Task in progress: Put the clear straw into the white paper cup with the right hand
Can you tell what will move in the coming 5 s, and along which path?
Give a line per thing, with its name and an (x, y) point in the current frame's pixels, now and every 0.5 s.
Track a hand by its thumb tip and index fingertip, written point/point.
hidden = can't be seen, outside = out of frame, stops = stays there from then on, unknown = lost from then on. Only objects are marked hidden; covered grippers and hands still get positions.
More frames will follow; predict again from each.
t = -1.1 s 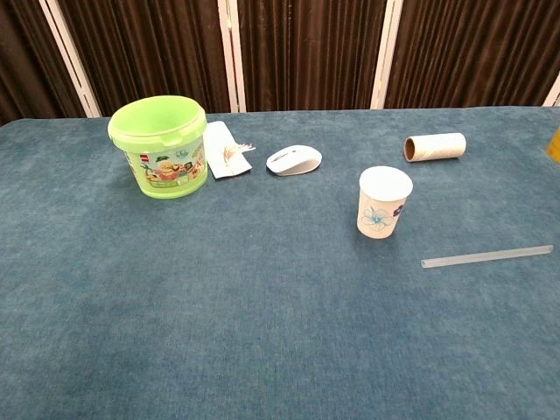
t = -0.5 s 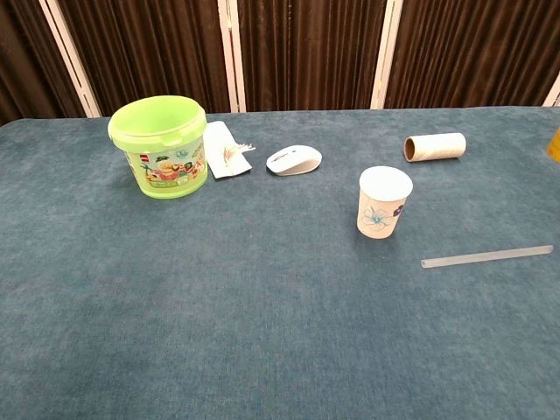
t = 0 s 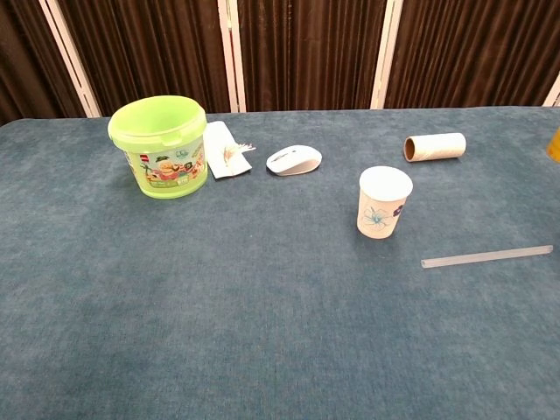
clear plastic straw: (487, 256) (487, 256) (487, 256) (487, 256) (487, 256) (487, 258) (484, 251) (491, 195) (499, 104) (451, 80) (413, 94)
right robot hand: outside (553, 260)/(549, 235) (534, 258)/(531, 239) (509, 258)/(505, 239) (491, 265)/(488, 246) (485, 268)/(482, 252) (476, 258)/(475, 246) (480, 199)/(482, 189) (490, 102)/(494, 95) (443, 74)/(446, 73) (404, 91)/(409, 91)

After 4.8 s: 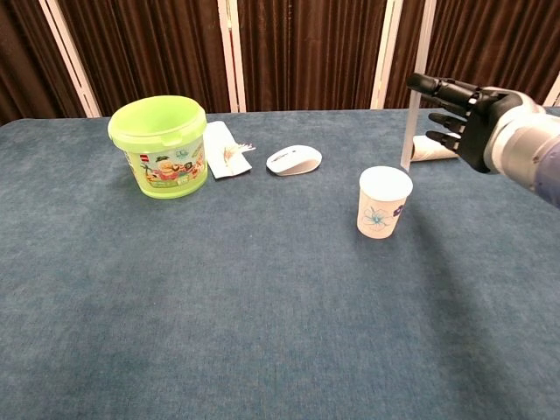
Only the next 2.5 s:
clear plastic straw: (418, 84) (405, 110) (395, 126) (386, 152) (382, 165) (382, 165)
right robot hand: (409, 81)/(414, 81) (396, 105)/(402, 106) (389, 112)/(394, 113) (388, 113)/(393, 113) (447, 101)/(451, 85) (505, 90)/(509, 58)

